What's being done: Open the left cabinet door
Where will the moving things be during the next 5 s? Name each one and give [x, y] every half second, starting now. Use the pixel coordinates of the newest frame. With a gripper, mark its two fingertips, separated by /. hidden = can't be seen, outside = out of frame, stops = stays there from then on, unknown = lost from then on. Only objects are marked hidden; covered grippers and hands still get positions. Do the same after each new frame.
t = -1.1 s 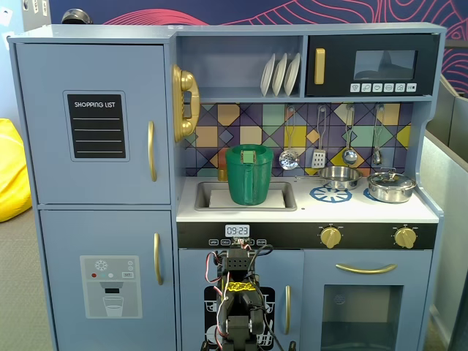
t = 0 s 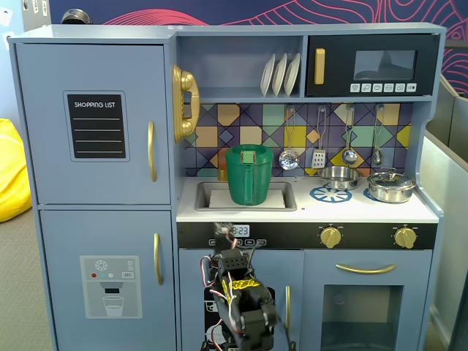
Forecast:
blue cabinet door with shopping list: [97, 125] [97, 125] [97, 125] [94, 127] [90, 131] [90, 132] [90, 132] [69, 139] stops
gripper: [228, 290]/[225, 290] [168, 205]/[163, 207] [160, 161]/[150, 164] [137, 155]/[127, 159] [129, 168]/[121, 173] [192, 179]/[183, 180] [176, 170]/[169, 172] [127, 175]/[120, 180] [193, 196]/[188, 197] [249, 276]/[248, 276] [252, 310]/[251, 310]

